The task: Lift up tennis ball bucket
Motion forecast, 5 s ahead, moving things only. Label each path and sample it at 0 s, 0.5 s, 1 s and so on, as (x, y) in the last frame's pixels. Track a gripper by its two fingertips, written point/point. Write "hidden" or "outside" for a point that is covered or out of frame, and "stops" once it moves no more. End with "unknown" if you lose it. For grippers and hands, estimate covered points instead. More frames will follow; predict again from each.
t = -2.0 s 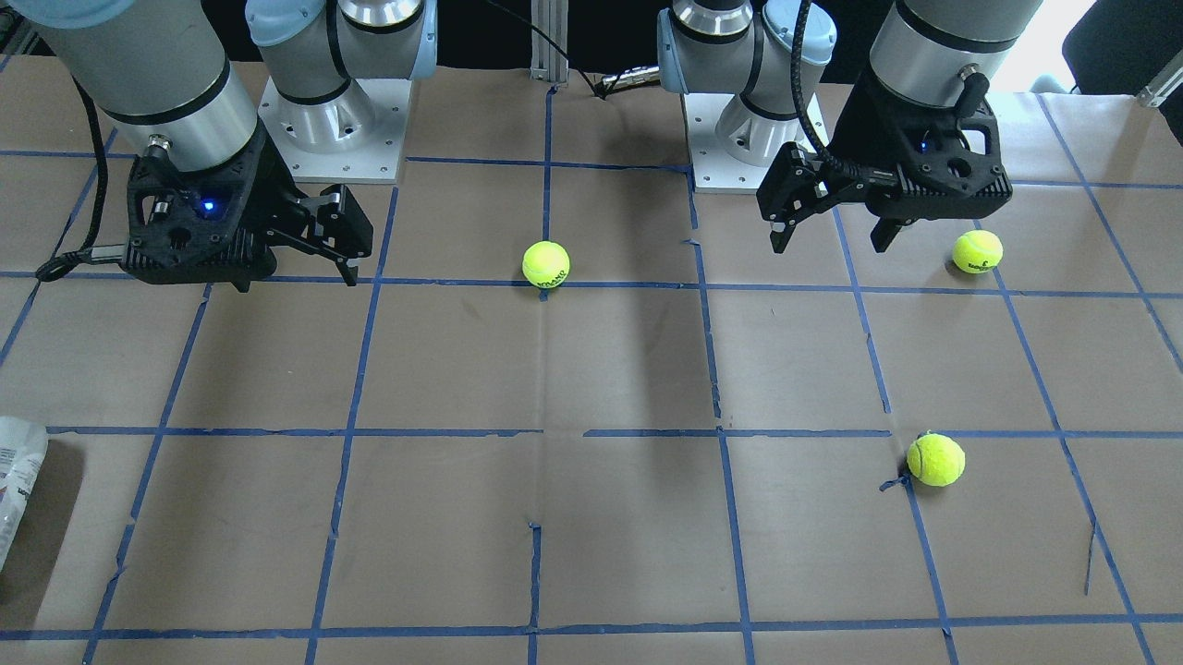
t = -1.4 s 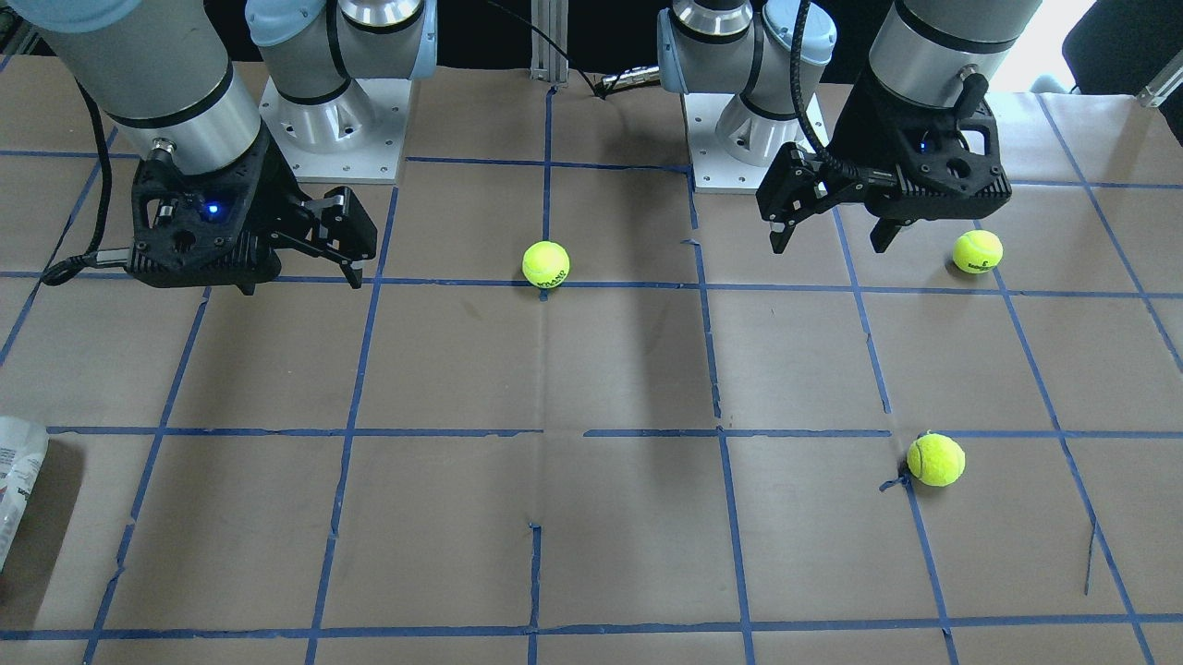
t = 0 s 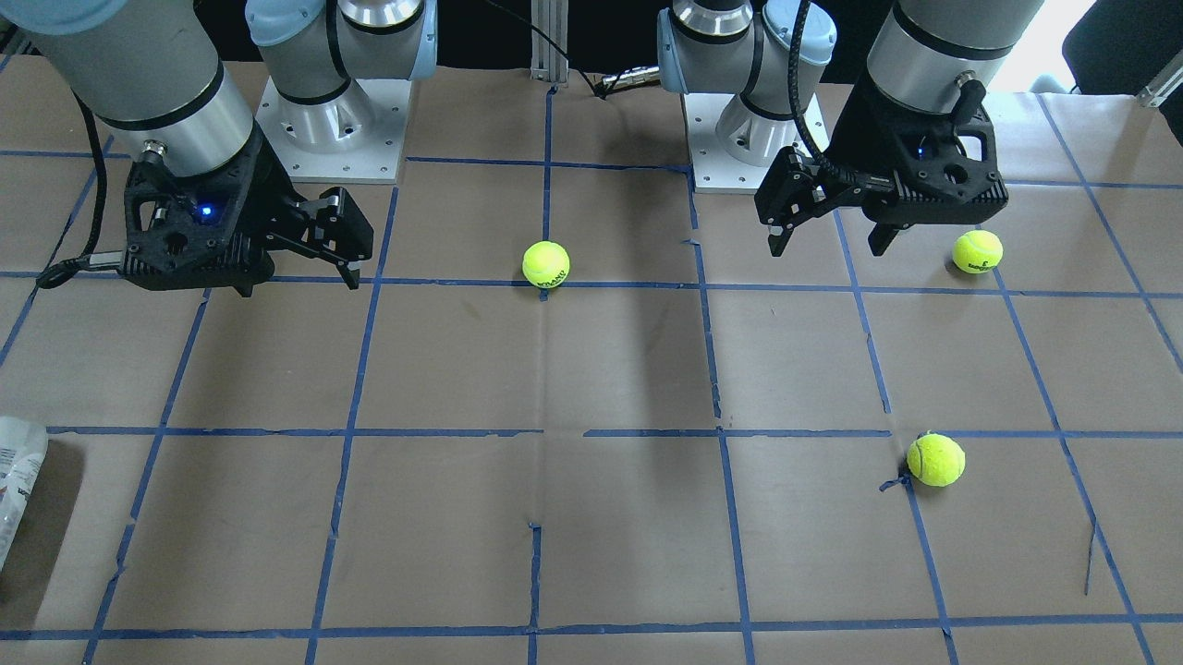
clear tennis ball can with white and blue label: (4, 491) (4, 491) (4, 491) (4, 491) (5, 494) (7, 501) (17, 509) (39, 517) (61, 525) (204, 508) (370, 486)
robot's right gripper: (351, 281)/(254, 287) (284, 307)/(185, 310) (94, 461)/outside (9, 545)/outside outside (21, 528)/outside (46, 506)/outside (43, 499)/outside (76, 510)/(37, 520) (276, 521)/(243, 548) (472, 496)/(452, 530)

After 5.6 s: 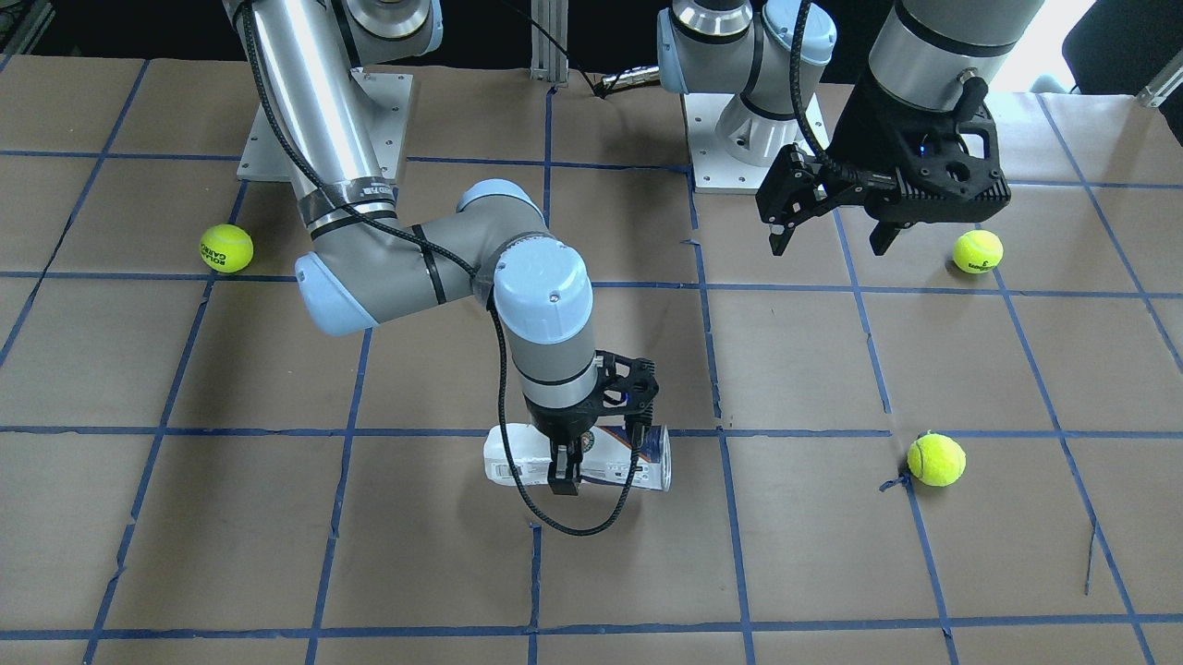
clear tennis ball can with white and blue label: (577, 458) (585, 466) (593, 475) (602, 483) (603, 499) (603, 516) (603, 527) (603, 527) (603, 528) (606, 525) (617, 515)
robot's left gripper: (870, 250)/(778, 250) (871, 249)/(779, 249) (871, 249)/(780, 249) (863, 274)/(775, 273) (828, 409)/(752, 408) (764, 503)/(705, 500) (712, 508)/(671, 509) (691, 500)/(657, 504) (690, 519)/(656, 522) (676, 518)/(650, 519) (658, 488)/(655, 488)
robot's right gripper: (576, 447)/(572, 479) (598, 419)/(595, 465) (587, 407)/(571, 471) (486, 353)/(446, 422) (331, 247)/(251, 307) (302, 217)/(203, 255) (305, 194)/(204, 215) (310, 198)/(210, 215) (312, 201)/(212, 219) (312, 201)/(212, 218) (310, 195)/(209, 207)

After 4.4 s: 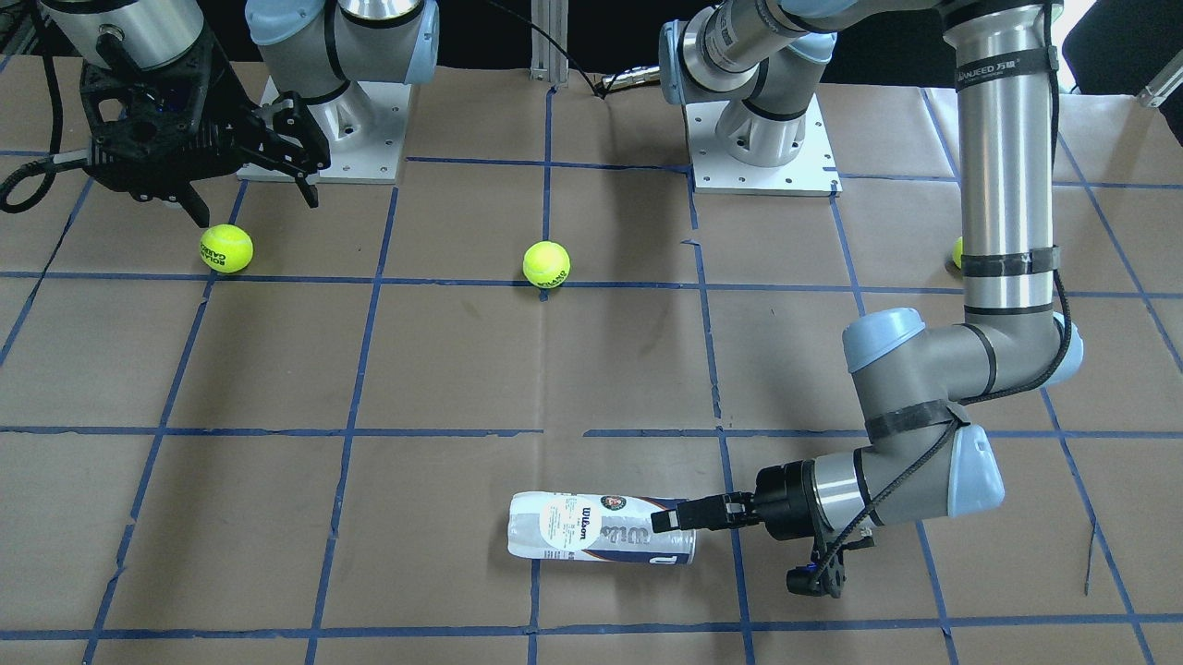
clear tennis ball can with white and blue label: (603, 528) (614, 518) (624, 508) (654, 504) (685, 508) stops
robot's left gripper: (680, 521)/(652, 522) (661, 501)/(654, 501) (653, 468)/(650, 467) (674, 459)/(670, 459) (665, 458)/(660, 457) (656, 477)/(651, 475) (646, 473)/(638, 469) (665, 461)/(624, 443) (737, 389)/(642, 359) (827, 289)/(728, 278) (844, 246)/(755, 242)

